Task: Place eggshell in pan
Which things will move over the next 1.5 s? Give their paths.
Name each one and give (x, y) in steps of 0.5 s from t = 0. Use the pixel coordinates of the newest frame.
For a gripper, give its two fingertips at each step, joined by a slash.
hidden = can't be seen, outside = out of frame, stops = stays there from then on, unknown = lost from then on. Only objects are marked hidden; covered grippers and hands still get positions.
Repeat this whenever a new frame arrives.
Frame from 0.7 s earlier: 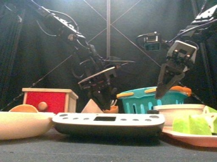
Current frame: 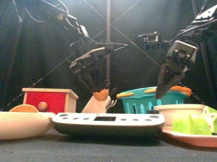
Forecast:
orange eggshell half: (101, 95) (74, 88) (41, 96) (8, 103)
left gripper: (95, 94)/(99, 93) (69, 85)/(73, 84) (38, 91)/(41, 91) (6, 97)/(9, 99)

